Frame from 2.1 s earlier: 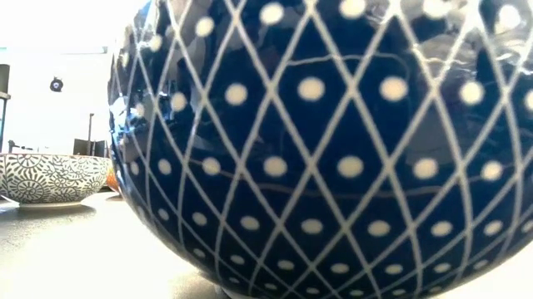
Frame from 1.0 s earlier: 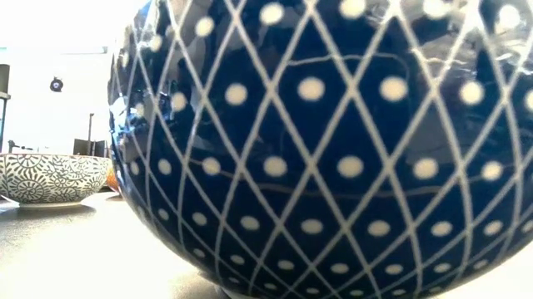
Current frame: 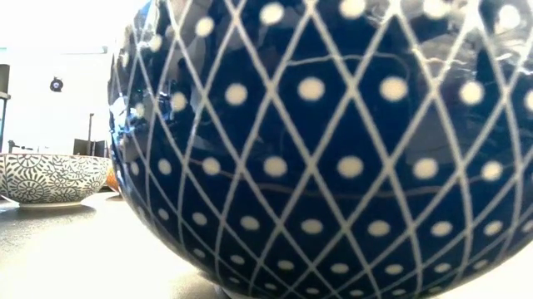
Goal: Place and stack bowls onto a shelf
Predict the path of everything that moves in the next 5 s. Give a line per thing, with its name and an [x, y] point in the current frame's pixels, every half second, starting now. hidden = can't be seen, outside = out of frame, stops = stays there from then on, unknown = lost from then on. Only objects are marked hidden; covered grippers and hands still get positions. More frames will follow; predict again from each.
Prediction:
white bowl: hidden hidden hidden hidden hidden hidden hidden hidden hidden [47, 66] [117, 33]

